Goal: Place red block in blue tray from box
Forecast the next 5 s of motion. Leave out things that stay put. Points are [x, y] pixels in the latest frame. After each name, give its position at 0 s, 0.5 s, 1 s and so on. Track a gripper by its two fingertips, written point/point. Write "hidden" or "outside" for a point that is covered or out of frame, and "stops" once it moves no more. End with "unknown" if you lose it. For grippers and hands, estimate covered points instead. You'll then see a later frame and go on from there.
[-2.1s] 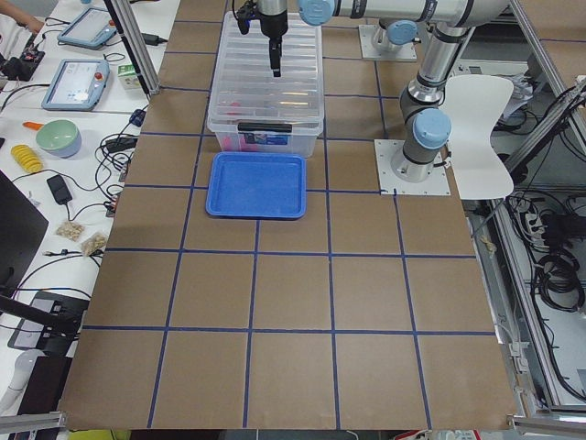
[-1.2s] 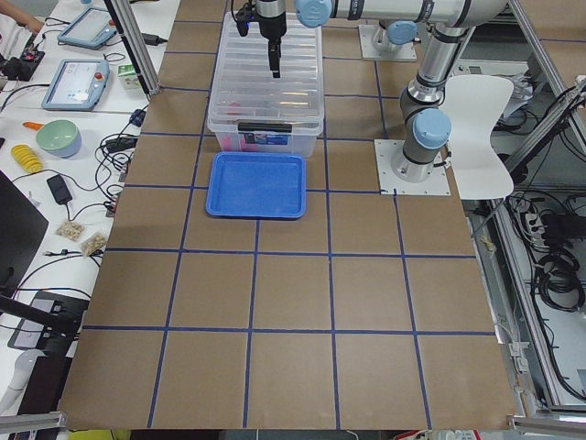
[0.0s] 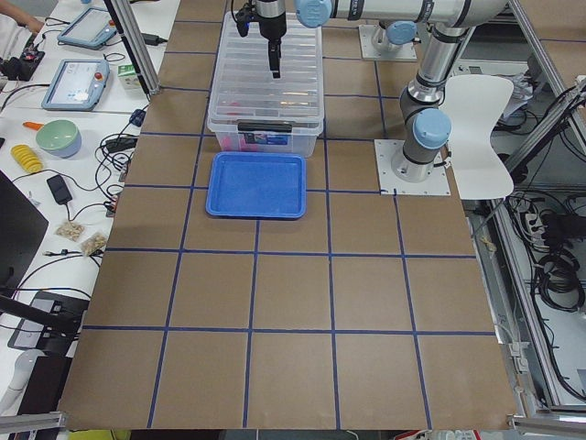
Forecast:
clear ribbed plastic lid: [269, 66] [269, 65] [270, 59] [271, 51] [272, 44] [272, 37] [273, 31] [274, 27] stops
robot's left gripper: [277, 78]/[279, 60] [277, 78]/[279, 60] [277, 78]/[279, 60] [277, 79]/[278, 60] [277, 79]/[279, 61] [276, 80]/[278, 62] [264, 90]/[266, 72] [262, 107]/[263, 89] [264, 121]/[264, 105] [264, 129]/[264, 114] [267, 136]/[266, 120]
robot's right gripper: [282, 14]/[282, 3] [275, 18]/[275, 7] [275, 19]/[274, 7] [274, 12]/[273, 0] [275, 5]/outside outside outside outside outside outside outside

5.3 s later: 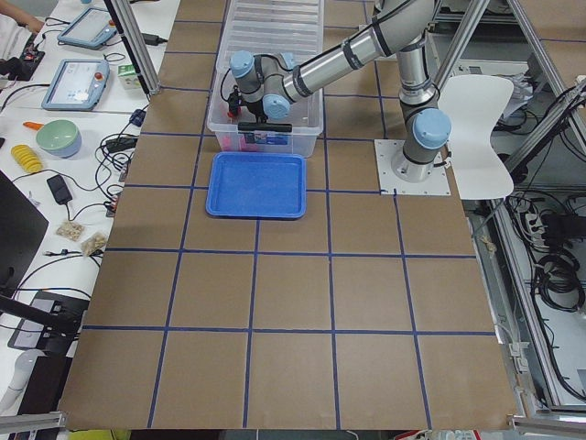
red block: hidden hidden hidden hidden [252, 100] [244, 108] [243, 143] [245, 170] [251, 182] [255, 186] [255, 186]
robot's left gripper: [267, 135]/[267, 120] [268, 136]/[267, 121] [266, 133]/[266, 126] [261, 123]/[261, 116] [260, 102]/[260, 95] [251, 115]/[250, 107] [251, 152]/[252, 143] [251, 178]/[251, 170] [257, 188]/[257, 180] [260, 191]/[261, 180] [256, 191]/[258, 172]

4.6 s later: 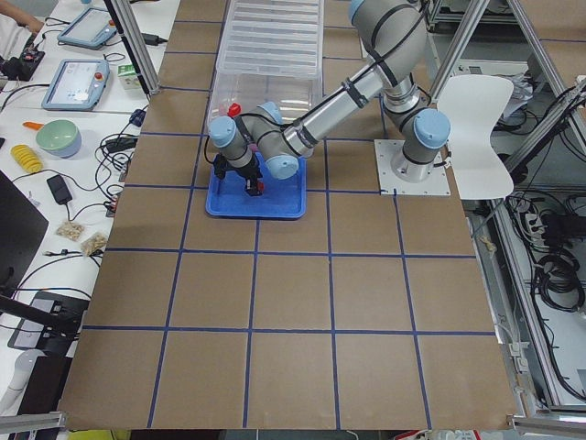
clear ribbed plastic lid: [274, 26] [274, 26] [274, 26] [274, 26] [274, 26] [273, 30] [272, 34] [272, 41] [271, 49] [270, 58] [270, 63]
robot's left gripper: [260, 192]/[261, 179] [255, 190]/[257, 169] [246, 166]/[248, 144] [250, 120]/[254, 99] [263, 89]/[267, 70] [271, 82]/[276, 63] stops
robot's right gripper: outside outside outside outside outside outside outside outside [278, 5]/outside [279, 10]/[280, 0] [278, 13]/[279, 4]

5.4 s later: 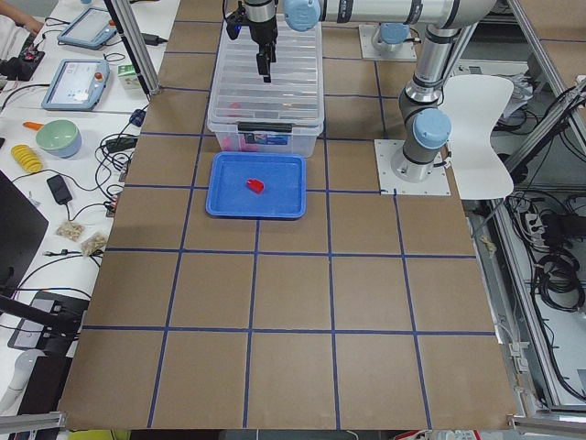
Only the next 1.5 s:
robot's right gripper: [276, 13]/[276, 4] outside outside outside

